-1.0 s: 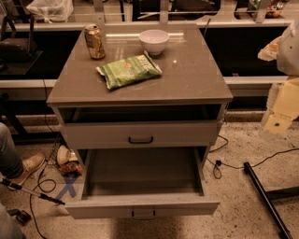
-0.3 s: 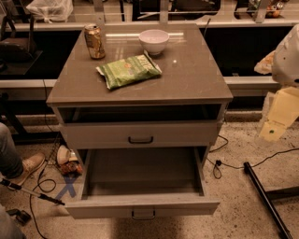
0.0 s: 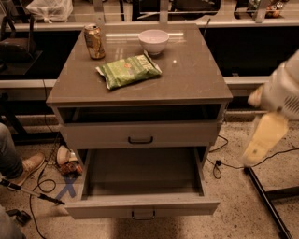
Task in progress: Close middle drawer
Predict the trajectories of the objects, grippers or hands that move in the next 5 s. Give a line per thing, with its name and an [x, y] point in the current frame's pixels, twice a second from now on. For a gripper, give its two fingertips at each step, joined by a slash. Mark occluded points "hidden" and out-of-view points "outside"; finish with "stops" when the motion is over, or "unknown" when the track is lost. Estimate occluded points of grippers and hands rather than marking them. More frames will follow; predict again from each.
gray drawer with black handle: [143, 180] [143, 180] [143, 180] [143, 180] [143, 180] [143, 180] [143, 180] [143, 178] [143, 170] [143, 168] [143, 161]
robot gripper: [245, 163]/[249, 101] [217, 193]/[239, 153] [198, 206]/[232, 176] [193, 211]/[227, 182] [188, 216]/[222, 189] [184, 221]/[217, 197] [185, 220]/[213, 202] [184, 215]/[210, 202] [178, 205]/[202, 197] [178, 199]/[202, 193] [179, 195]/[201, 188]

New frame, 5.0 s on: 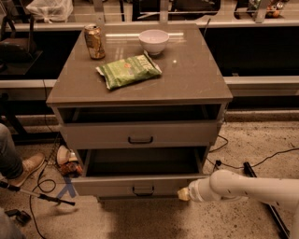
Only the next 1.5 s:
gray drawer with black handle: [143, 161] [142, 151] [142, 147] [142, 146]
robot gripper: [179, 195]/[201, 188] [176, 186]/[198, 179] [172, 175]/[194, 170] [169, 168]/[192, 164]

